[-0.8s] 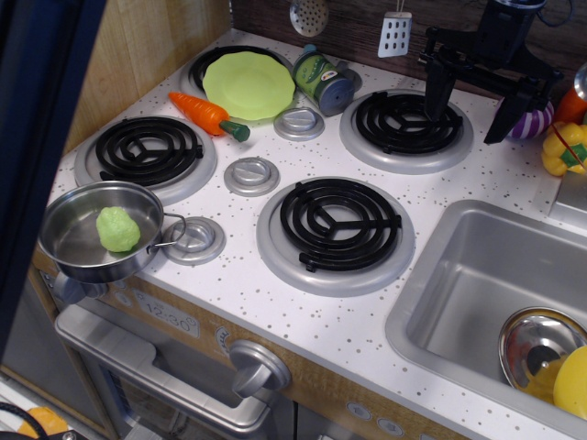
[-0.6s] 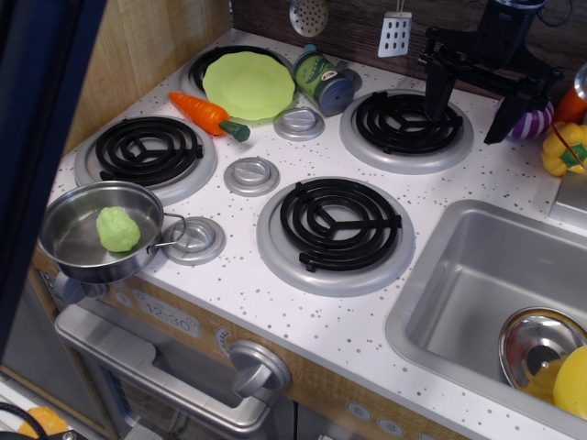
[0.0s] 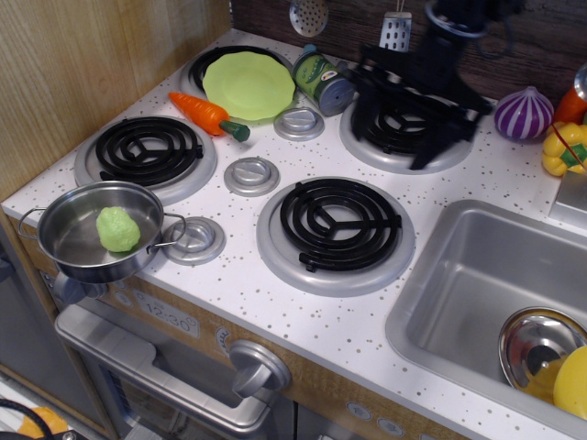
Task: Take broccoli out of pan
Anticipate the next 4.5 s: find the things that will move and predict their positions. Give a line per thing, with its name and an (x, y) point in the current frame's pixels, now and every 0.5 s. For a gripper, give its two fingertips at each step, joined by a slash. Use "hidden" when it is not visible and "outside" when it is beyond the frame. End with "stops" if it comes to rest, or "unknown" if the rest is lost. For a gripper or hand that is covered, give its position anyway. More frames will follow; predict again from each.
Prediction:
green toy broccoli: (117, 229) (117, 229) (117, 229) (117, 229) (117, 229) (107, 228) (105, 227) (108, 220) (102, 181) (115, 140)
black robot gripper: (356, 139)/(414, 169) (214, 118)/(270, 150) (150, 148)/(206, 176) (86, 179)/(141, 202) (70, 201)/(125, 221) (77, 219)/(131, 238) (86, 228)/(131, 245) (90, 223)/(133, 239) (83, 184)/(127, 203) (97, 142)/(138, 163)

